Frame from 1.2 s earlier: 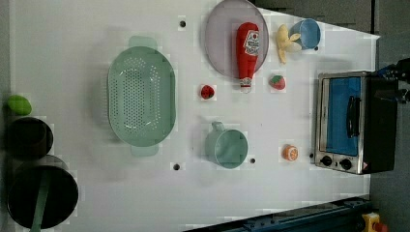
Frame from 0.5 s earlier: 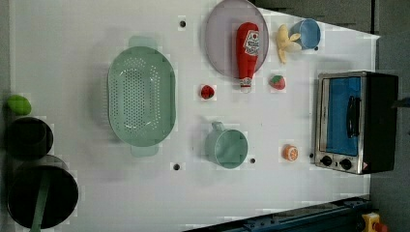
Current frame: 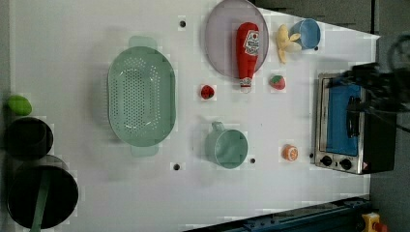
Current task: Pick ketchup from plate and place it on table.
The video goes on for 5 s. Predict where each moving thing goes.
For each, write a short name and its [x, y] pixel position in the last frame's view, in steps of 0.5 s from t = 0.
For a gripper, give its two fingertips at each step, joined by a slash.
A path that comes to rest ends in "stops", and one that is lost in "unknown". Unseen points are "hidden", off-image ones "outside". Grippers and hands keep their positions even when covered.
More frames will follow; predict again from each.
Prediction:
red ketchup bottle: [247, 53] [247, 53] [247, 53] [247, 52] [247, 51] [249, 47] [270, 46] [320, 48] [367, 70] [333, 105] [301, 124]
black robot gripper: [331, 81]/[348, 107] [289, 75]/[309, 90] [254, 68]/[275, 73] [239, 59]/[257, 62] [233, 53]/[250, 55] [235, 49]/[248, 50] [256, 46]/[267, 47] [303, 45]/[313, 45] [349, 66]/[359, 66] [318, 100]/[328, 100] [288, 118]/[299, 119]

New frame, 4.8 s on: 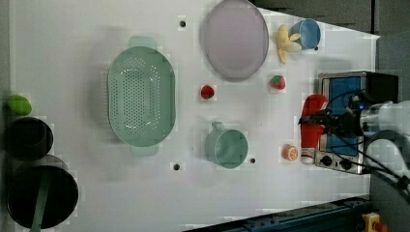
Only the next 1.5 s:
red ketchup bottle: [313, 126] [288, 123] [274, 126] [265, 128]
black robot gripper: [299, 120]/[309, 121] [278, 115]/[289, 117] [279, 111]/[295, 121] [280, 108]/[299, 124]

